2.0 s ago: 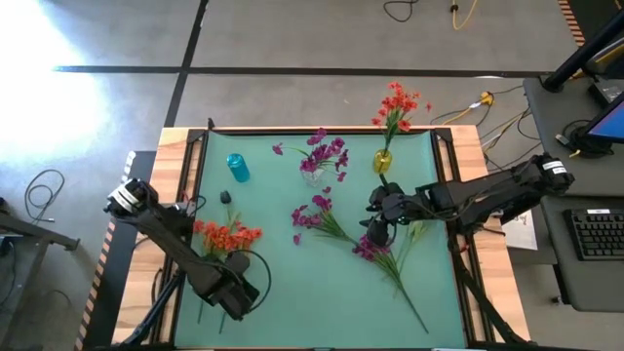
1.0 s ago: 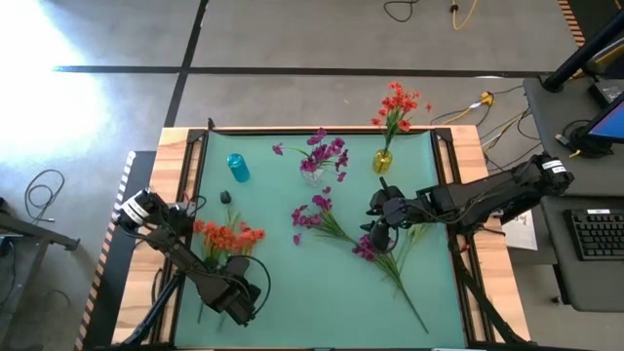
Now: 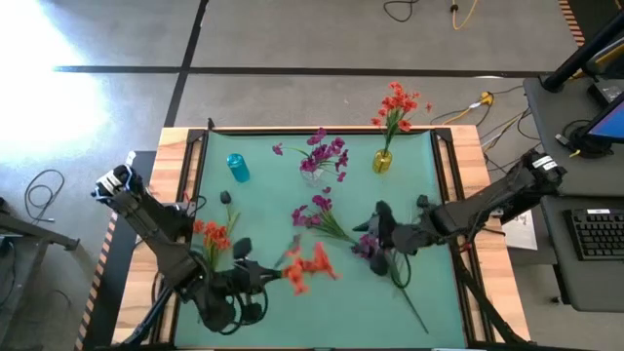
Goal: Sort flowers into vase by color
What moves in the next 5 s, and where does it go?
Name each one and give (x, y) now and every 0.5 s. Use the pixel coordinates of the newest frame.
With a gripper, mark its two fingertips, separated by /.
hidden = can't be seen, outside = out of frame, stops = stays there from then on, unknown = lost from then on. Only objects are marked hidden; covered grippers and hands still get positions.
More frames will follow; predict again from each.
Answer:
orange flower bunch: (297, 267) (318, 254) (318, 253) (327, 242) (336, 231) (367, 195) (399, 145) (408, 126) (415, 126) (410, 125) (406, 124)
robot's left gripper: (282, 274)/(282, 274) (306, 260)/(306, 260) (307, 258)/(307, 258) (314, 258)/(314, 258) (308, 257)/(310, 263) (289, 252)/(291, 262) (271, 232)/(274, 240) (265, 228)/(268, 237) stops
robot's right gripper: (349, 247)/(352, 231) (317, 265)/(318, 247) (311, 264)/(312, 246) (304, 261)/(305, 247) (308, 253)/(308, 252) (358, 192)/(359, 192) (386, 139)/(387, 139) (392, 129)/(393, 129) (400, 128)/(401, 128) (401, 125)/(401, 125) (396, 125)/(396, 125)

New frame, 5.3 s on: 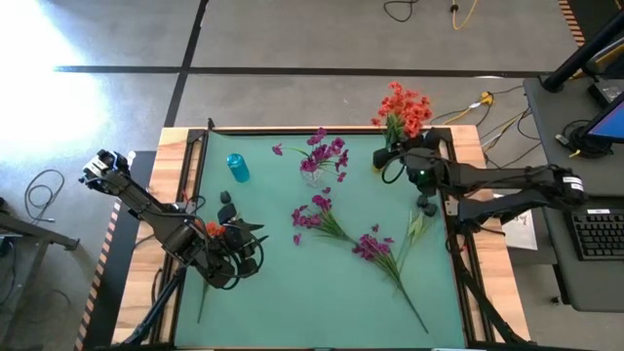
orange flower bunch: (403, 124) (402, 123) (402, 125) (403, 135) (401, 139) (401, 143) stops
robot's left gripper: (265, 227)/(268, 236) (265, 227)/(268, 235) (263, 226)/(266, 234) (251, 219)/(254, 227) (251, 219)/(254, 227) (251, 232)/(254, 239) (238, 232)/(243, 238) (233, 212)/(237, 215) (223, 210)/(232, 213) (228, 213)/(236, 216) (248, 226)/(255, 232)
robot's right gripper: (392, 127)/(393, 127) (392, 128)/(392, 128) (391, 128)/(394, 128) (389, 133)/(397, 130) (385, 141)/(396, 137) (387, 144)/(397, 139) (388, 148)/(398, 142) (385, 154)/(393, 148) stops

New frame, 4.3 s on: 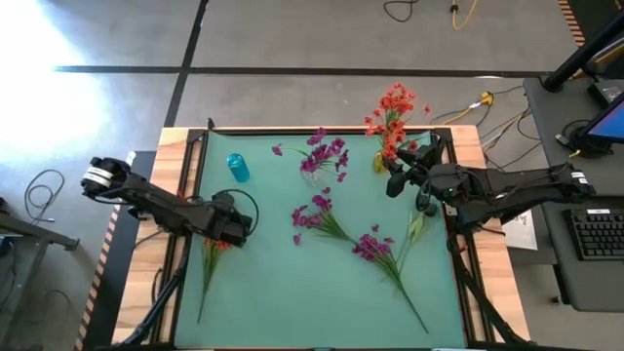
black tulip: hidden hidden (236, 242) (236, 242) (237, 241) (246, 237) (264, 231) (263, 181) (256, 137) (251, 123) (224, 112)
robot's left gripper: (226, 211)/(235, 214) (241, 223)/(248, 227) (244, 229)/(251, 234) (240, 239)/(247, 245) (242, 237)/(247, 240) (247, 241)/(247, 241) (265, 244)/(265, 244) (248, 178)/(248, 178) (265, 147)/(265, 147) (253, 131)/(253, 131) (228, 118)/(228, 118)
robot's right gripper: (383, 156)/(392, 149) (383, 156)/(391, 149) (383, 157)/(391, 150) (383, 157)/(391, 150) (383, 157)/(391, 150) (381, 164)/(389, 156) (380, 175)/(387, 166) (379, 184)/(385, 174) (369, 186)/(375, 174) stops

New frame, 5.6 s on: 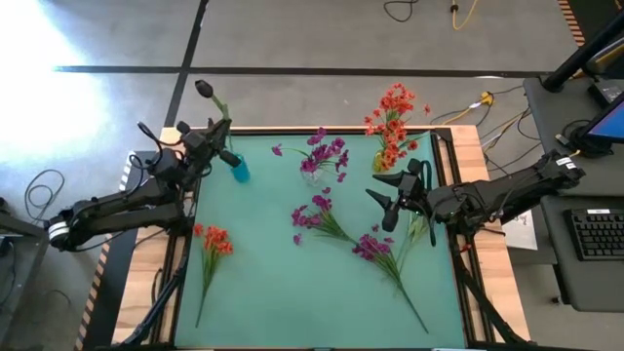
black tulip: (221, 111) (219, 109) (224, 106) (224, 106) (227, 107) (229, 106) (236, 115) (244, 126) stops
robot's left gripper: (228, 118)/(228, 118) (227, 116)/(227, 116) (231, 113)/(231, 113) (230, 113)/(230, 113) (234, 114)/(234, 114) (233, 113)/(236, 114) (232, 114)/(242, 120) (225, 118)/(236, 124) (235, 139)/(244, 147) (245, 188)/(248, 199) (243, 238)/(244, 249)
robot's right gripper: (366, 188)/(372, 177) (366, 188)/(372, 176) (366, 188)/(372, 176) (366, 188)/(372, 176) (366, 188)/(372, 176) (366, 188)/(372, 176) (366, 188)/(372, 176) (366, 188)/(372, 176) (366, 187)/(372, 175) (359, 216)/(359, 203) (366, 241)/(371, 231)

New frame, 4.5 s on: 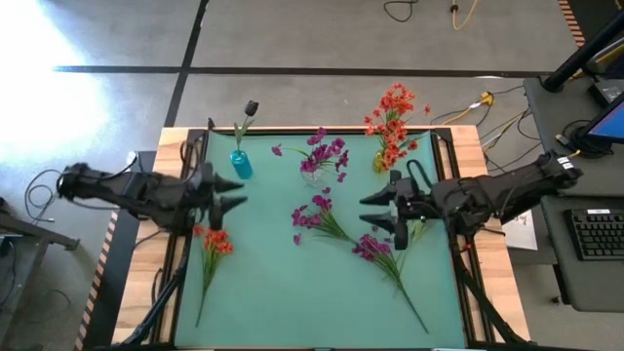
robot's left gripper: (245, 188)/(248, 199) (243, 238)/(244, 249) (255, 258)/(258, 269) (270, 275)/(272, 288) (273, 271)/(276, 285) (247, 259)/(252, 272) (236, 246)/(240, 259) (227, 241)/(231, 252) (218, 246)/(223, 254) (224, 238)/(230, 246) (240, 242)/(244, 251)
robot's right gripper: (359, 216)/(359, 203) (366, 241)/(371, 231) (320, 248)/(321, 232) (353, 263)/(356, 248) (390, 269)/(396, 257) (384, 251)/(392, 241) (401, 242)/(411, 235) (403, 235)/(414, 230) (393, 237)/(404, 231) (405, 229)/(416, 226) (396, 236)/(406, 230)

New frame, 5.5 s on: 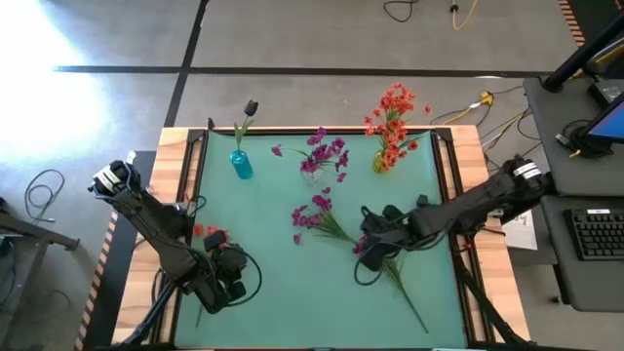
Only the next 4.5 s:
spreading purple flower bunch: (326, 223) (326, 223) (326, 223) (326, 221) (325, 219) (318, 224) (303, 232) (294, 238) stops
robot's left gripper: (243, 258)/(246, 265) (245, 249)/(250, 259) (240, 257)/(245, 267) (240, 257)/(245, 267) (247, 251)/(253, 261) (263, 253)/(268, 264) (272, 258)/(276, 269) (284, 252)/(288, 266) (305, 244)/(310, 263) (307, 238)/(312, 256)
robot's right gripper: (362, 244)/(368, 233) (343, 249)/(349, 232) (342, 247)/(346, 232) (340, 242)/(344, 229) (340, 235)/(342, 228) (337, 233)/(337, 233) (329, 241)/(329, 241) (313, 248)/(313, 247) stops

